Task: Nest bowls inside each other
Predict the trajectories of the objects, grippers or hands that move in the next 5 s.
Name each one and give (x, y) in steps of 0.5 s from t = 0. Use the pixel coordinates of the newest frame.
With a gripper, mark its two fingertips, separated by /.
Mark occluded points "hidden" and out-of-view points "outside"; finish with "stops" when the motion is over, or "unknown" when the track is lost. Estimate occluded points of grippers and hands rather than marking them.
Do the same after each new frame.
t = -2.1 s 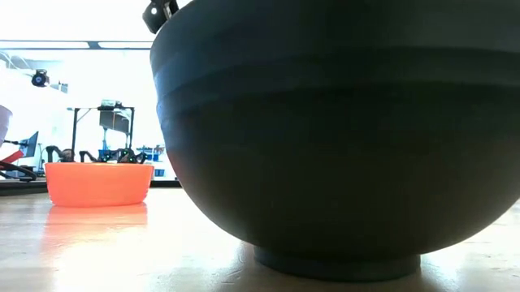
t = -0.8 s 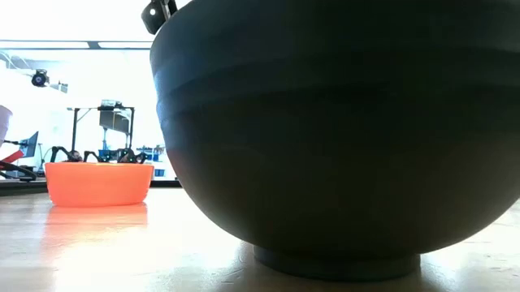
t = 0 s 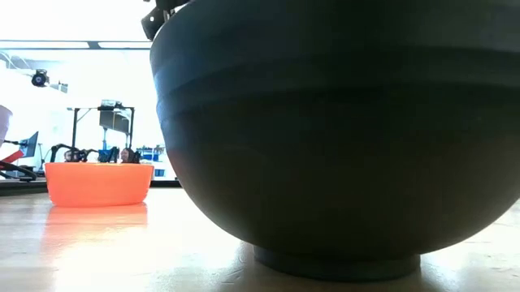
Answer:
robot's right gripper: (335, 79)/(335, 80) outside outside outside (280, 36)/(279, 36) (293, 67)/(293, 67) (299, 92)/(299, 92) (281, 79)/(280, 82) (271, 58)/(271, 59) (279, 55)/(279, 55) (261, 68)/(261, 68)

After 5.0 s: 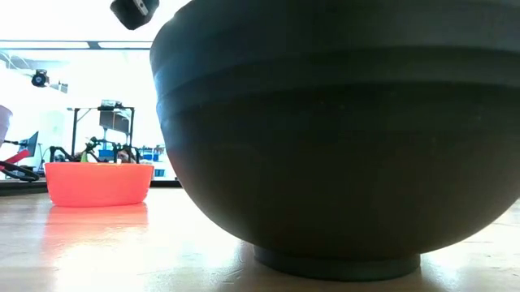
robot's right gripper: (261, 68)/(261, 68) (259, 89)/(259, 89) (250, 93)/(250, 93) (251, 100)/(251, 100) (251, 105)/(251, 105) (254, 69)/(254, 69) (337, 39)/(337, 39) (357, 41)/(357, 41) stops

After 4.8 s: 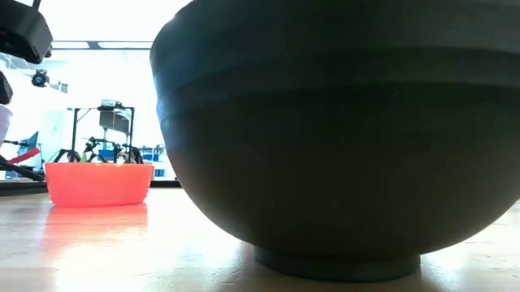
robot's left gripper: outside outside outside outside (264, 21)/(264, 21) (285, 73)/(285, 73) (267, 107)/(267, 107) (271, 108)/(274, 107) (261, 87)/(270, 81) (219, 57)/(223, 51) (153, 48)/(156, 32)
robot's right gripper: (355, 44)/(355, 44) (354, 44)/(354, 44) (354, 43)/(354, 43) (348, 1)/(348, 1) (381, 15)/(381, 15) (391, 39)/(391, 39) (393, 37)/(393, 37) (393, 38)/(393, 38) (386, 34)/(386, 34) (347, 13)/(347, 13) (375, 14)/(375, 14)

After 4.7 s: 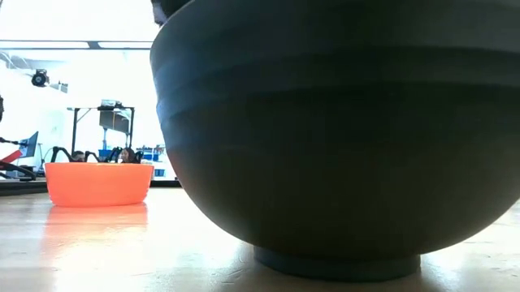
black bowl: (345, 122) (345, 122) (345, 122) (345, 122) (345, 122) (345, 122) (343, 58) (341, 20) hidden (299, 16) (299, 37)
robot's left gripper: (185, 57)/(187, 52) (136, 20)/outside (102, 29)/outside (109, 36)/outside (106, 34)/outside (103, 35)/outside (99, 35)/outside (100, 33)/outside (110, 34)/outside (138, 42)/(124, 12) (158, 53)/(150, 28)
robot's right gripper: (351, 16)/(351, 16) outside outside outside/(517, 35) (424, 68)/(473, 107) (377, 100)/(417, 129) (384, 161)/(402, 173) (352, 7)/(353, 8) (311, 15)/(311, 16) (319, 63)/(319, 63) (315, 73)/(316, 73)

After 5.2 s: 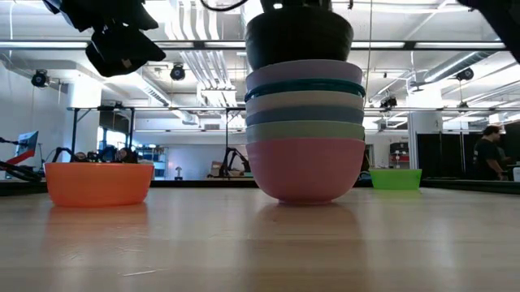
black bowl: (299, 45) (298, 47) (304, 53) (307, 67) (309, 86) (309, 85) (307, 82) (307, 76) stops
robot's left gripper: (159, 54)/(152, 29) (159, 55)/(153, 30) (160, 54)/(153, 29) (160, 54)/(153, 29) (159, 55)/(153, 30) (162, 51)/(156, 25) (162, 51)/(156, 25) (162, 51)/(156, 25) (155, 64)/(151, 40) (73, 122)/(77, 117) (83, 158)/(94, 152)
robot's right gripper: (304, 78)/(304, 79) (296, 86)/(296, 86) (307, 104)/(308, 104) (303, 94)/(305, 99) (292, 49)/(295, 57) (300, 84)/(300, 84) (307, 70)/(307, 70) (336, 85)/(336, 85) (324, 55)/(324, 55) (364, 56)/(364, 56) (380, 55)/(380, 55)

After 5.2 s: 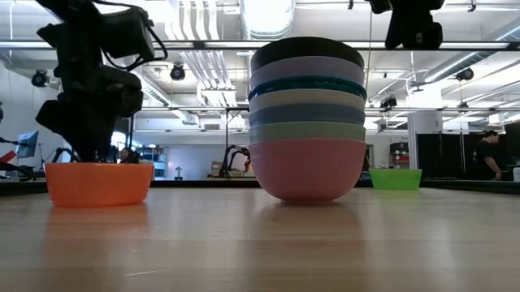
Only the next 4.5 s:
orange bowl: (99, 184) (128, 125) (156, 66) (218, 21) (282, 7) (299, 27) (295, 39) (303, 32) (305, 43) (309, 64)
robot's left gripper: (94, 159)/(106, 152) (86, 180)/(92, 177) (119, 134)/(119, 134) outside (273, 29)/(273, 29) (265, 64)/(265, 64) (268, 79)/(268, 79) (274, 56)/(274, 56) (270, 76)/(270, 76) (275, 85)/(275, 85)
robot's right gripper: (382, 52)/(382, 52) (381, 53)/(381, 53) (381, 53)/(381, 53) (383, 58)/(383, 58) (411, 58)/(411, 58) (426, 51)/(426, 51) (425, 52)/(425, 52) stops

